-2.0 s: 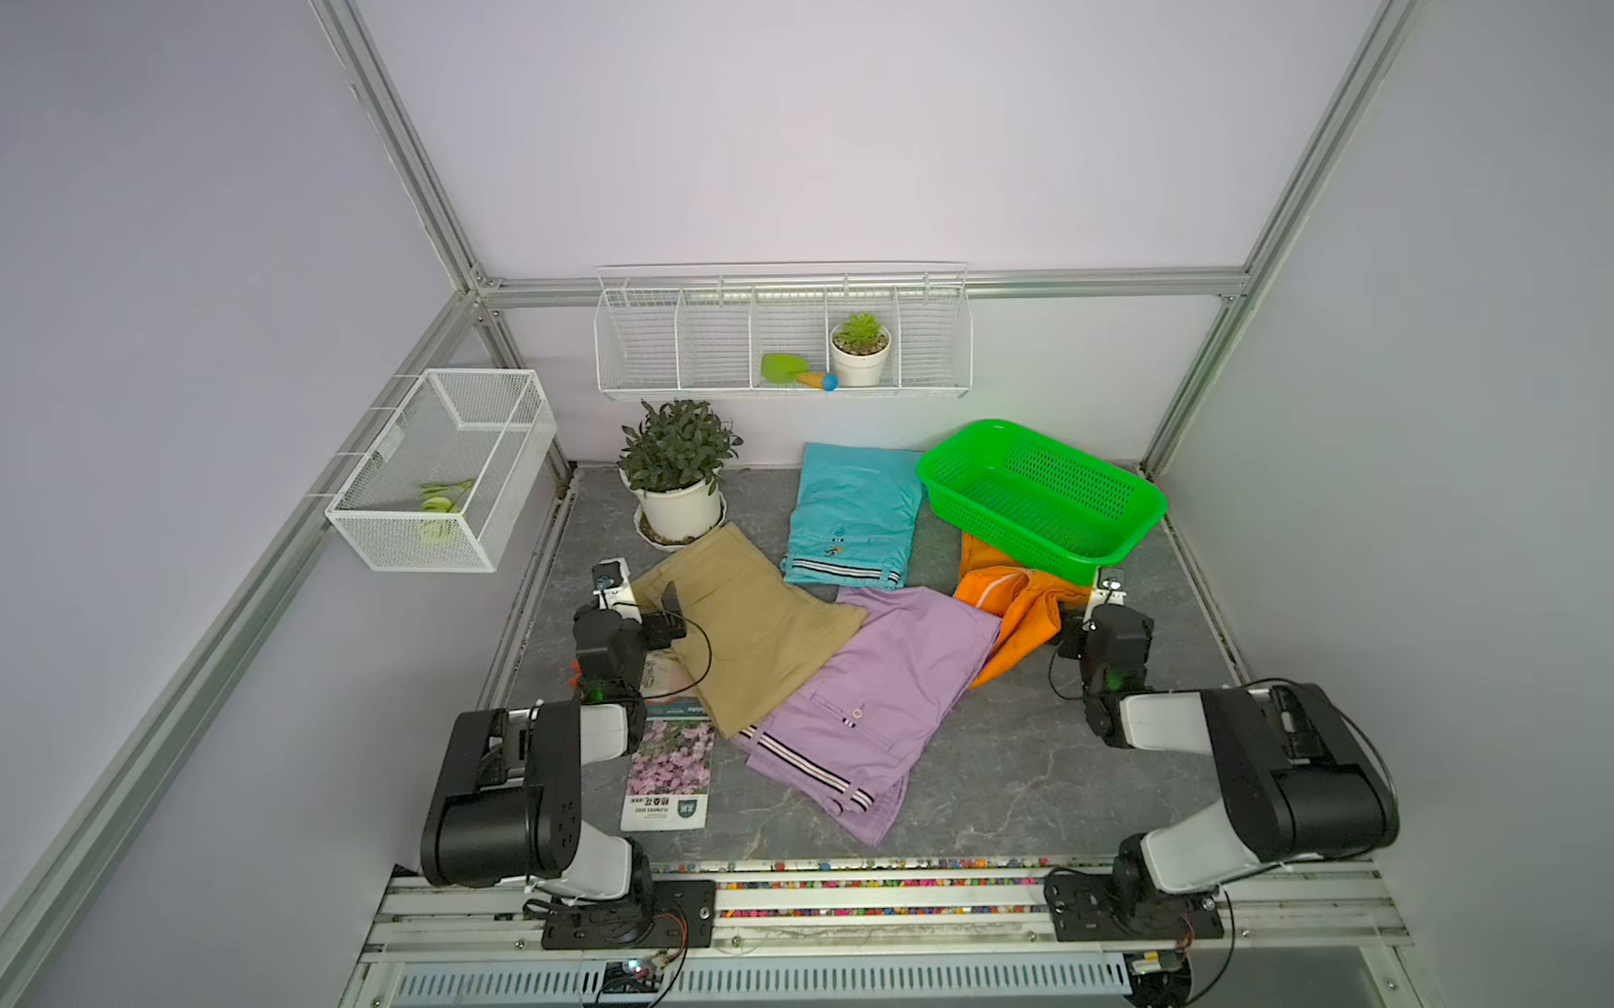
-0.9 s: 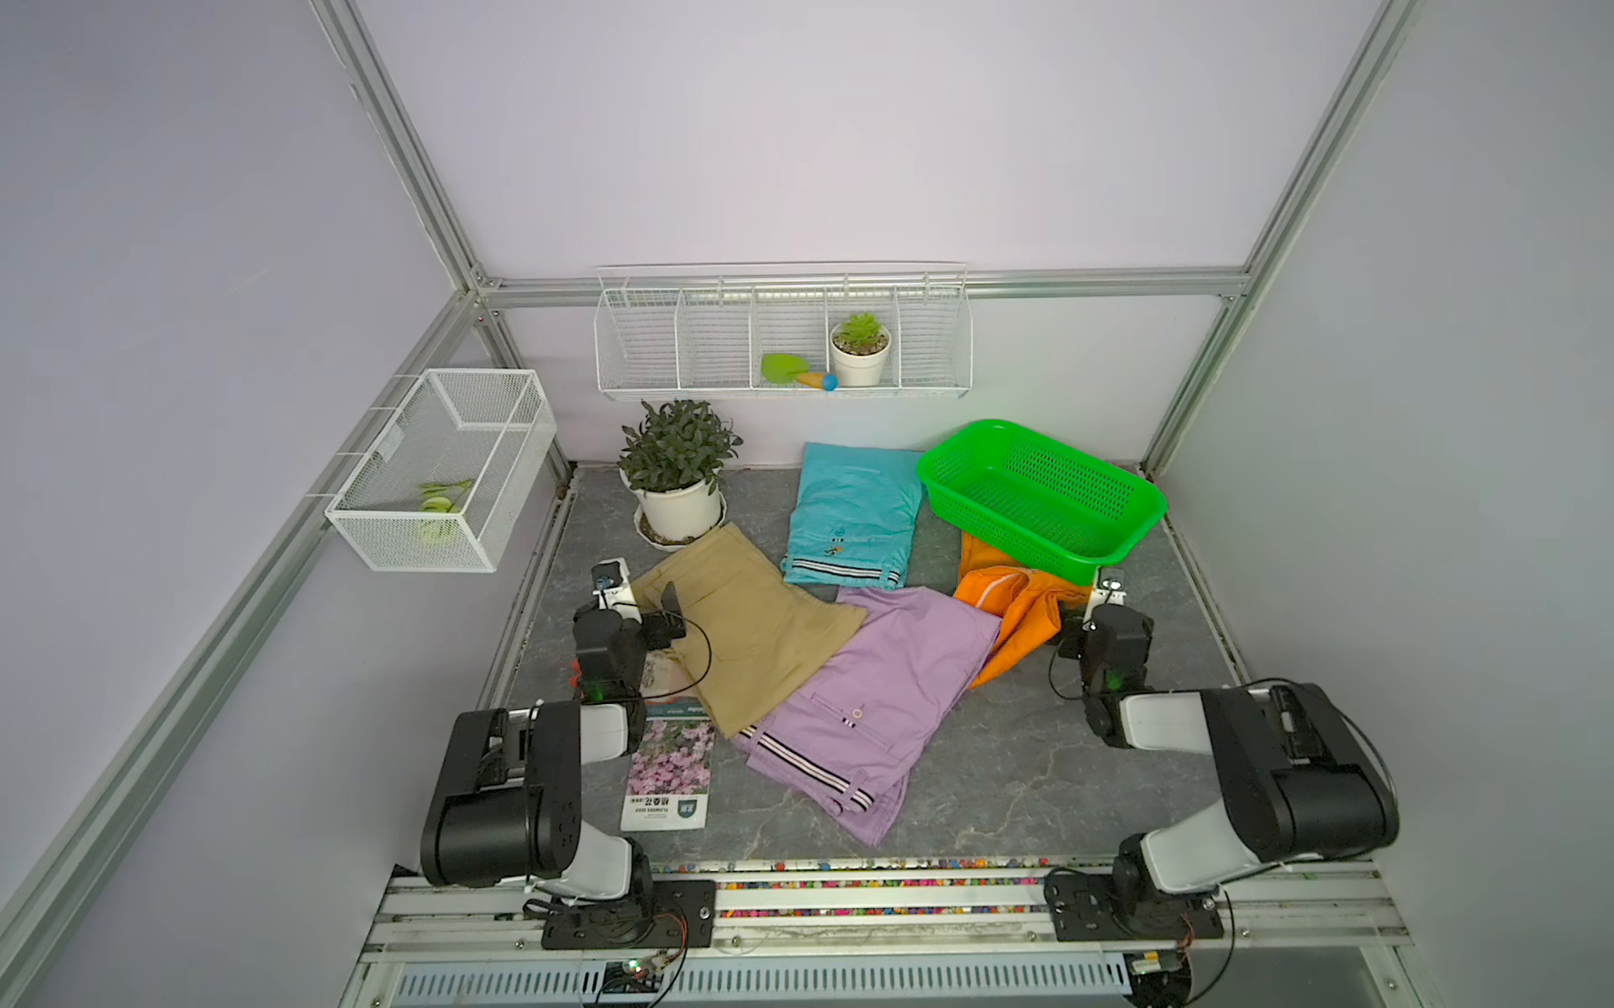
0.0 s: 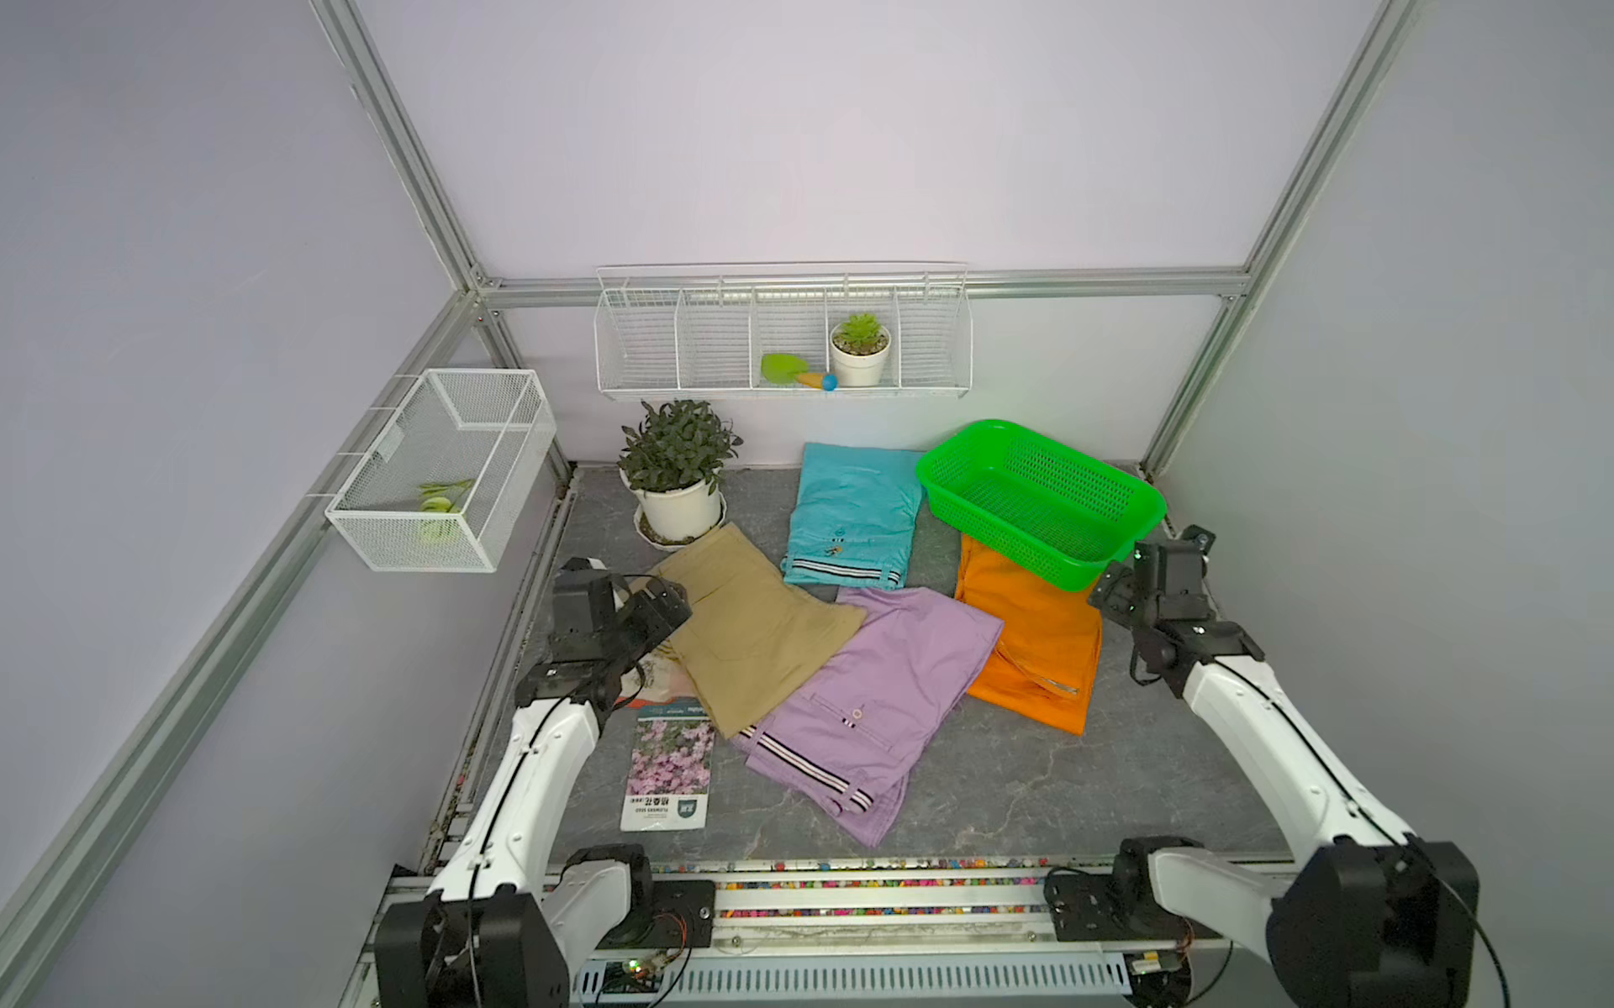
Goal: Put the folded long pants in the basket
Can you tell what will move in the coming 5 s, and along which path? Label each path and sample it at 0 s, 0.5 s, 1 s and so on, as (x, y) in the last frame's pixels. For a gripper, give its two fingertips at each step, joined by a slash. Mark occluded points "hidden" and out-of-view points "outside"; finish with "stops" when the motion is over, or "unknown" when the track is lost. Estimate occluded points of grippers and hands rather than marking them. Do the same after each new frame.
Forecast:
green plastic basket: (1039, 504) (1047, 501) (1049, 501) (1044, 499) (1082, 513) (1093, 584) (1112, 598) stops
robot's left gripper: (638, 629)/(682, 590) (665, 634)/(708, 607) (667, 637)/(709, 610) (666, 638)/(709, 611) (667, 638)/(709, 611) (674, 638)/(715, 613) (703, 652)/(740, 624) (714, 700)/(748, 664) stops
robot's right gripper: (1112, 579)/(1172, 611) (1083, 559)/(1133, 591) (1114, 540)/(1151, 574) (1114, 549)/(1124, 560) (1160, 569)/(1167, 576) (1186, 664)/(1194, 672) (1178, 591)/(1214, 621) (929, 548)/(960, 544) (887, 577)/(916, 563) (898, 594)/(928, 579) (897, 617)/(927, 603)

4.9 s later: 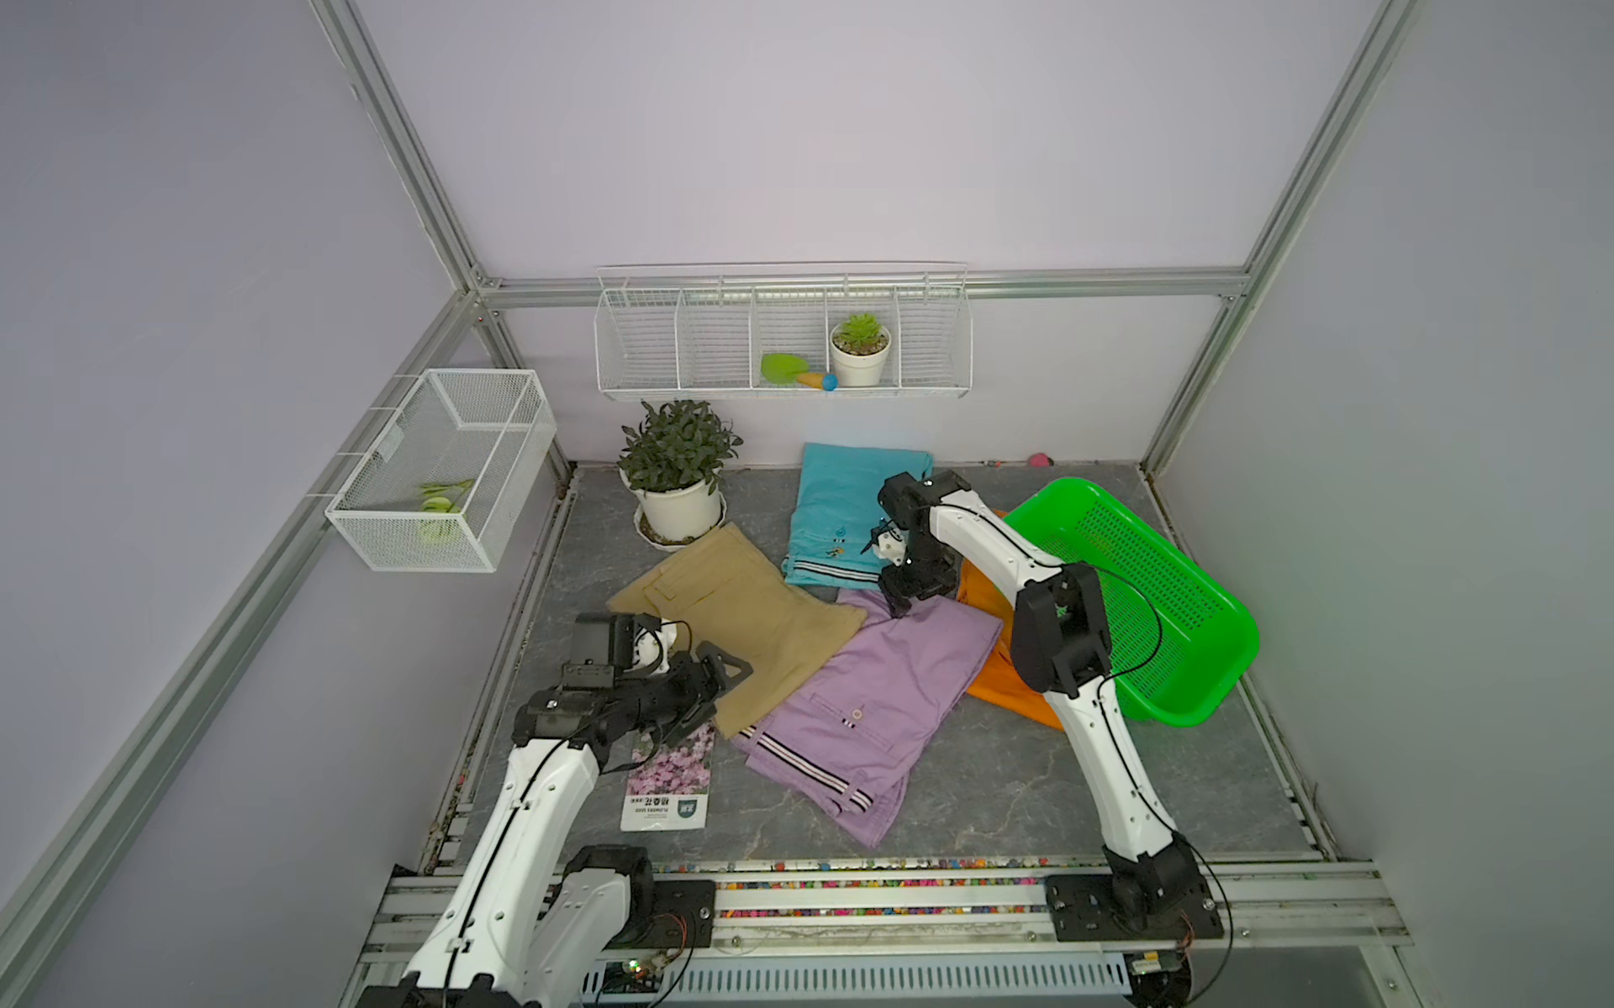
folded purple pants: (873, 706) (871, 707) (867, 711) (892, 717) (917, 709) (920, 706) (926, 704) (933, 694) (968, 587) (1056, 538) (1001, 563)
robot's left gripper: (715, 708)/(749, 669) (716, 709)/(749, 670) (716, 709)/(749, 670) (718, 716)/(751, 676) (754, 752)/(786, 714) (793, 790)/(821, 756) (812, 764)/(831, 739) (816, 733)/(818, 732) (847, 576)/(849, 575) (952, 480)/(954, 480) (965, 507)/(967, 507)
robot's right gripper: (896, 617)/(925, 604) (910, 612)/(936, 603) (911, 621)/(915, 620) (936, 619)/(939, 619) (972, 616)/(975, 616) (971, 616)/(974, 616) (973, 616)/(976, 616) (983, 618)/(985, 618) (1062, 566)/(1065, 566) (1176, 570)/(1179, 572) (1124, 616)/(1127, 617)

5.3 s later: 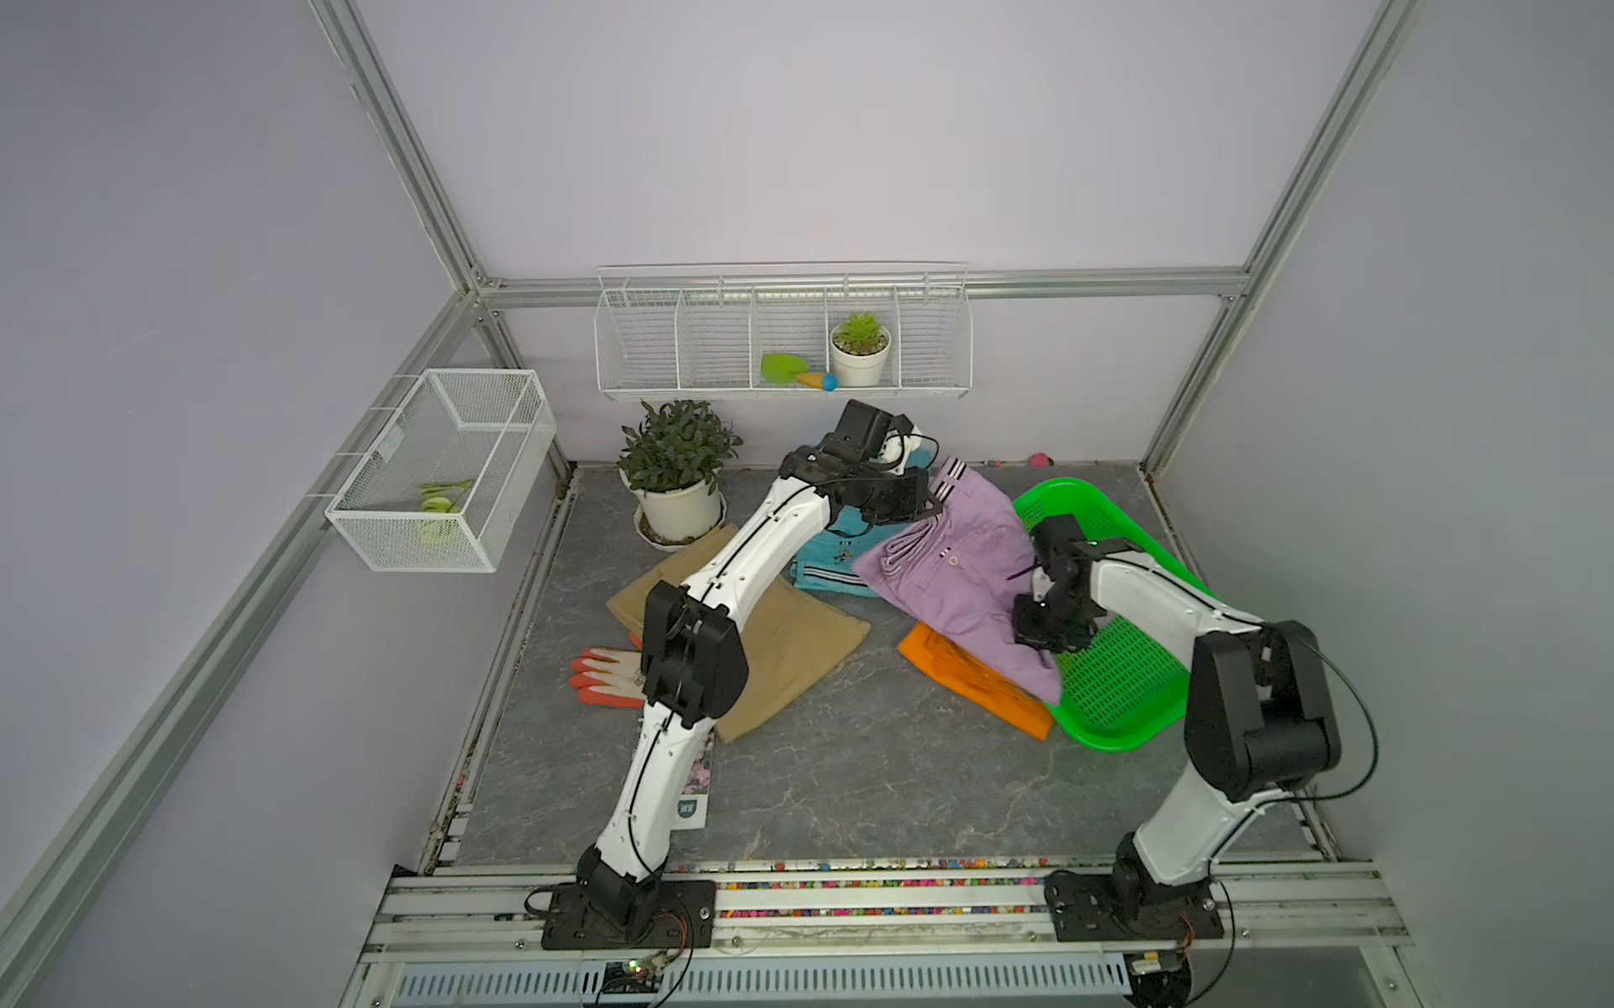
green plastic basket: (1100, 612) (1019, 668) (1006, 676) (1013, 668) (1024, 658) stops
folded purple pants: (968, 577) (910, 598) (965, 612) (987, 638) (1007, 651) stops
folded orange pants: (999, 635) (966, 646) stops
robot's left gripper: (942, 510)/(944, 510) (887, 535)/(890, 535) (914, 518)/(916, 518) (939, 580)/(941, 580) (915, 625)/(917, 624) (943, 582)/(945, 583) (922, 600)/(924, 600) (922, 600)/(924, 600) (906, 567)/(940, 569) (873, 609)/(913, 611) (877, 623)/(918, 624)
robot's right gripper: (1027, 648)/(1029, 648) (934, 686)/(936, 685) (1065, 635)/(1068, 636) (1046, 738)/(1049, 739) (1092, 654)/(1095, 655) (1106, 609)/(1109, 611) (1102, 660)/(1104, 661) (1104, 668)/(1106, 669) (1109, 635)/(1145, 648) (1117, 619)/(1156, 633) (1121, 624)/(1170, 644)

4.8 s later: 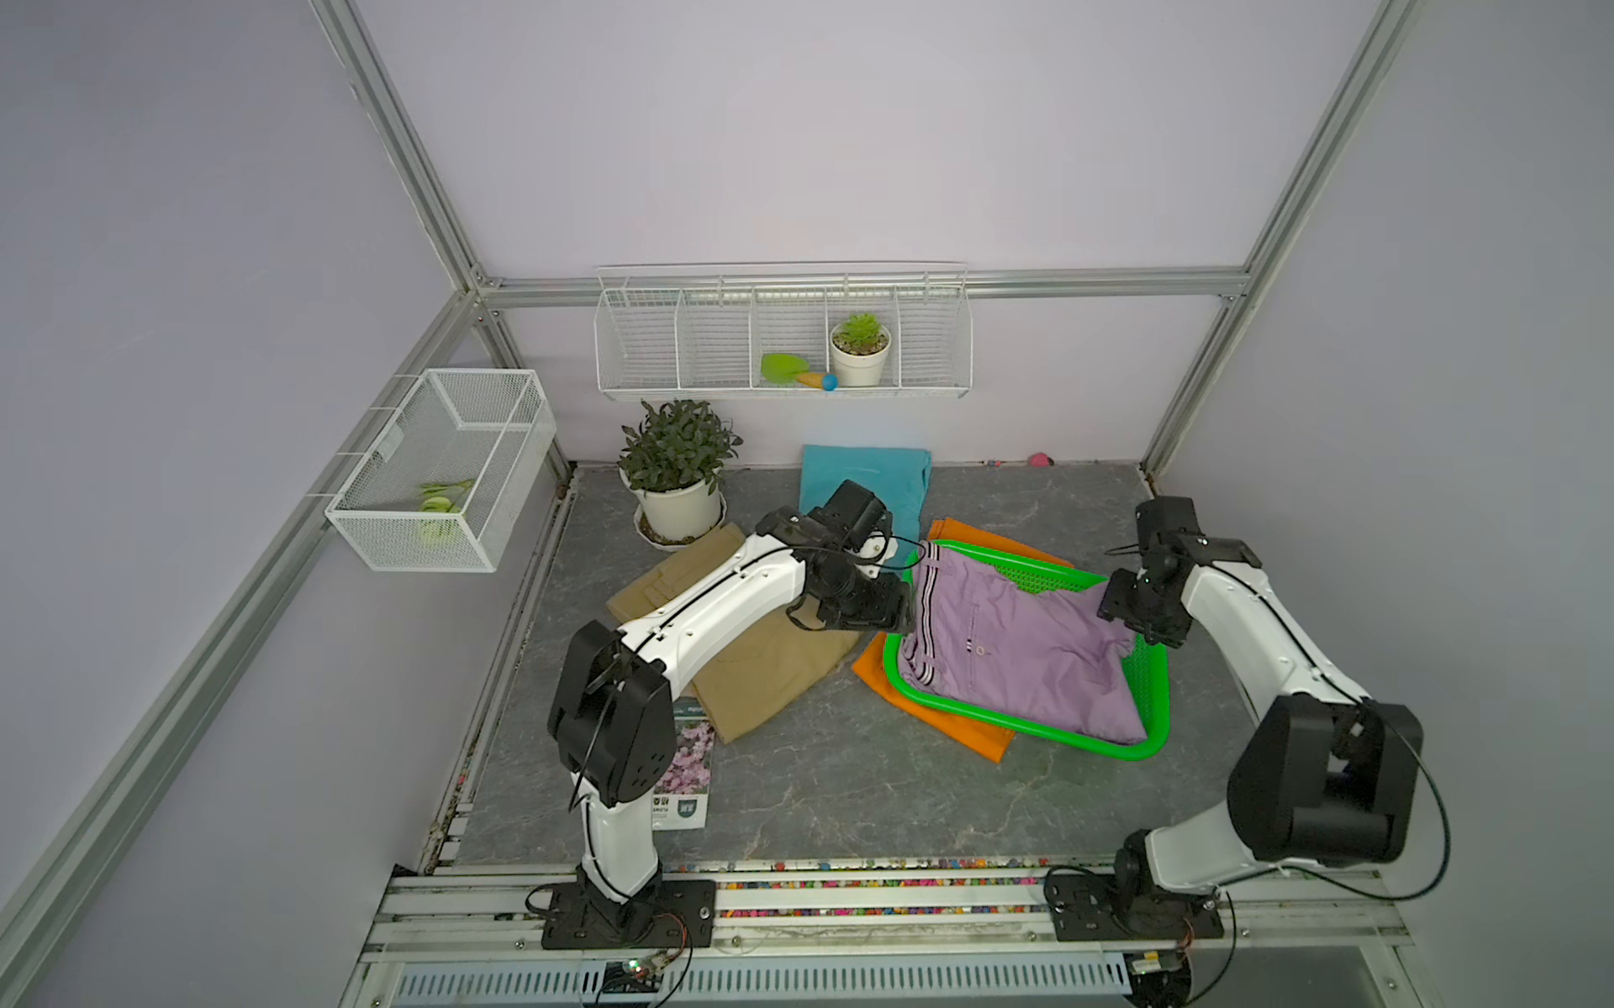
green plastic basket: (1026, 648) (1026, 648) (1026, 648) (996, 637) (907, 603) (826, 576) (799, 585) stops
folded purple pants: (1016, 645) (1016, 645) (1016, 645) (988, 634) (902, 602) (823, 576) (797, 585) stops
folded orange pants: (963, 638) (963, 638) (963, 638) (963, 638) (963, 638) (963, 638) (964, 639) (966, 647) (1034, 697) (1037, 701) (986, 718)
robot's left gripper: (873, 627)/(913, 628) (874, 624)/(911, 626) (892, 634)/(909, 634) (904, 626)/(910, 626) (788, 585)/(794, 582) (714, 607)/(720, 604) (665, 598)/(698, 578) (788, 703)/(822, 695) (833, 704)/(869, 693) (868, 725)/(907, 714) (859, 726)/(898, 717)
robot's right gripper: (1112, 615)/(1153, 632) (1121, 628)/(1169, 649) (1119, 632)/(1166, 652) (1112, 614)/(1156, 635) (1102, 582)/(1143, 603) (1058, 614)/(1094, 633) (1011, 624)/(1037, 634) (1005, 633)/(1022, 641) (1062, 666)/(1095, 682) (1016, 698)/(1033, 703) (957, 714)/(974, 717)

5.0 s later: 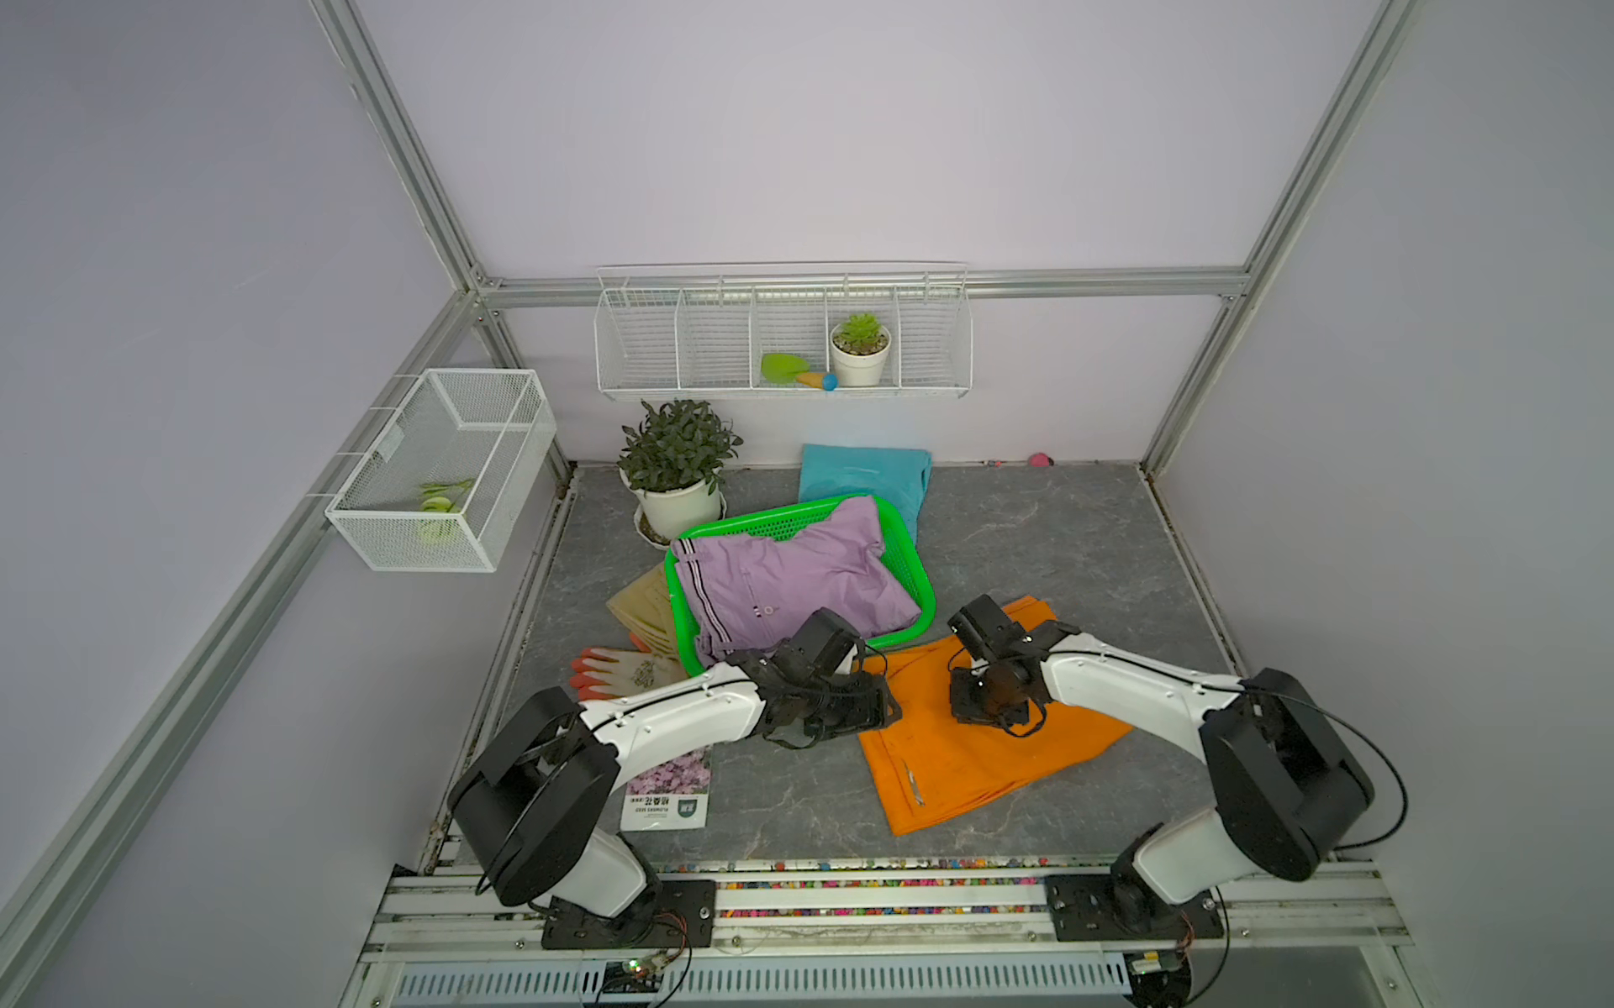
folded orange pants: (986, 718) (984, 718) (981, 718) (979, 718) (978, 719) (960, 721) (952, 724) (951, 726) (986, 729) (1019, 695) (967, 635)
robot's left gripper: (861, 725)/(899, 716) (849, 731)/(888, 722) (835, 786)/(870, 765) (879, 759)/(904, 742) (885, 753)/(887, 752) (843, 760)/(846, 759) (830, 766)/(833, 765) (831, 766)/(833, 765) (871, 760)/(873, 759) (914, 709)/(917, 709) (841, 641)/(844, 641)
robot's right gripper: (957, 714)/(975, 717) (953, 715)/(974, 719) (951, 717)/(972, 722) (947, 724)/(969, 728) (948, 726)/(969, 730) (1013, 663)/(1059, 675) (1022, 677)/(1064, 692) (1028, 677)/(1033, 679) (1075, 687)/(1078, 688) (1111, 635)/(1114, 637) (1068, 586)/(1071, 587)

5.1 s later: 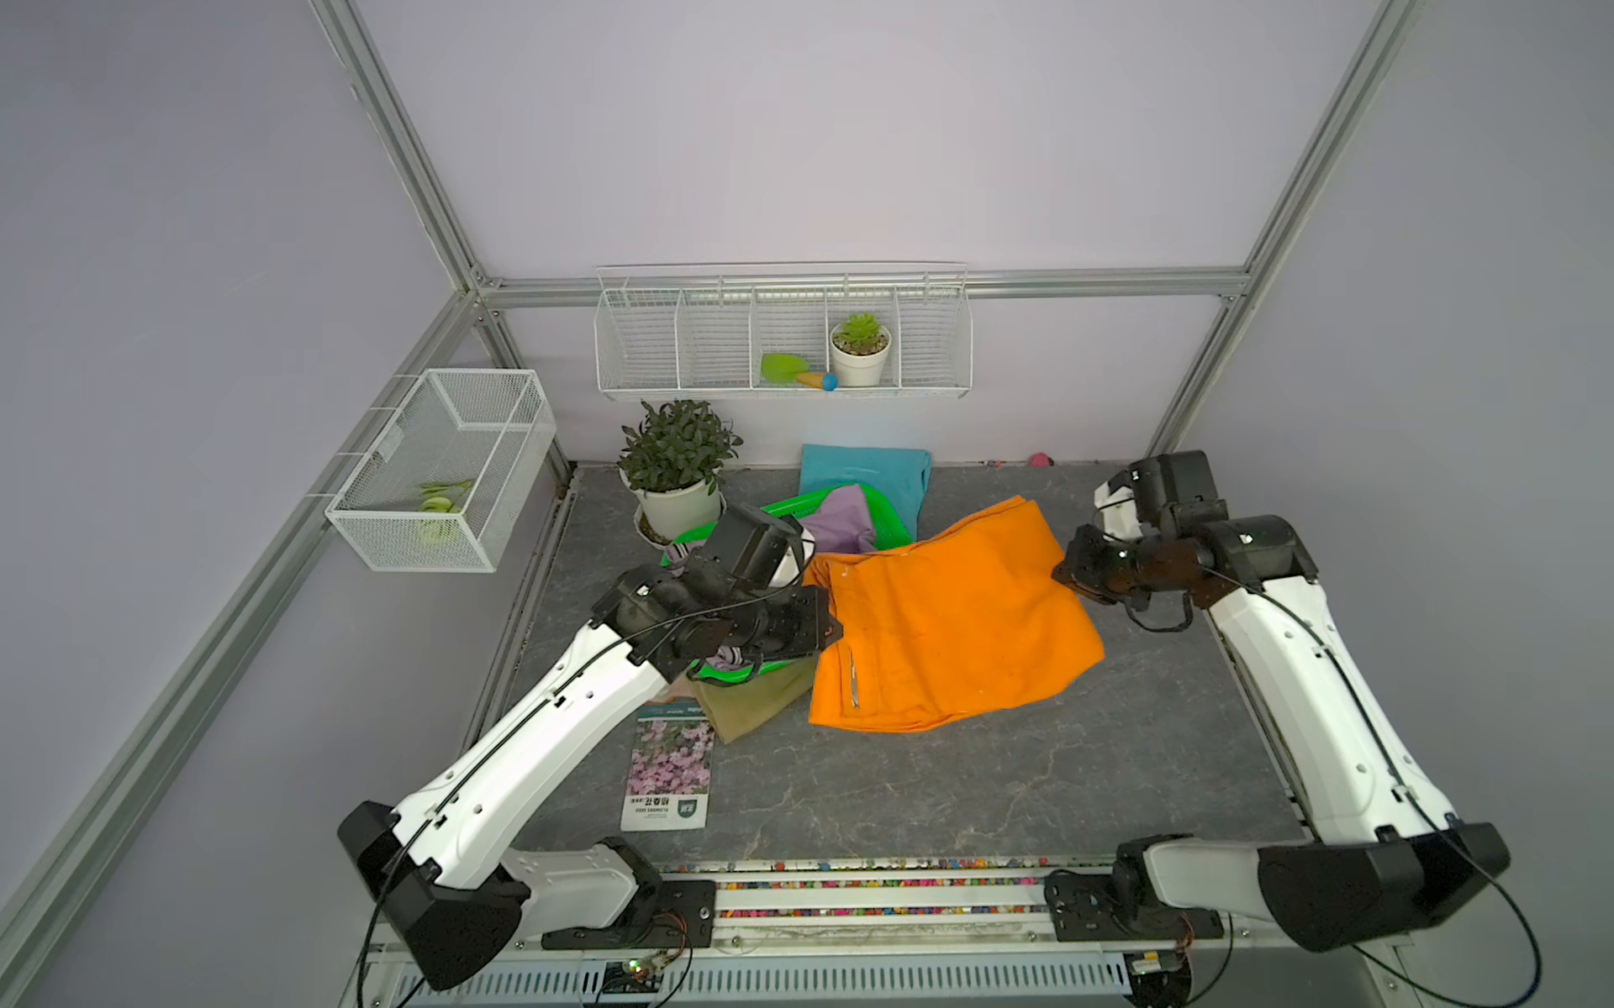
green plastic basket: (799, 587) (799, 587) (799, 587) (799, 587) (799, 587) (799, 587) (797, 587) (793, 587) (836, 598) (920, 620) (973, 649)
folded orange pants: (953, 622) (817, 570) (787, 575) (789, 572) (792, 582) (792, 582) (791, 582) (788, 582) (828, 593) (905, 615) (961, 644)
robot's left gripper: (834, 632)/(836, 631) (714, 584)/(716, 583) (688, 591)/(691, 590) (684, 594)/(686, 593) (691, 614)/(693, 612) (661, 607)/(693, 585) (655, 620)/(693, 596) (666, 633)/(695, 612) (683, 622)/(688, 618) (765, 631)/(772, 627) (867, 671)/(876, 669)
robot's right gripper: (1056, 575)/(1059, 576) (916, 521)/(919, 522) (863, 525)/(866, 525) (878, 519)/(881, 520) (885, 546)/(888, 547) (893, 507)/(922, 509) (880, 538)/(905, 538) (882, 543)/(892, 543) (883, 542)/(891, 542) (1001, 567)/(1011, 568) (1113, 669)/(1125, 673)

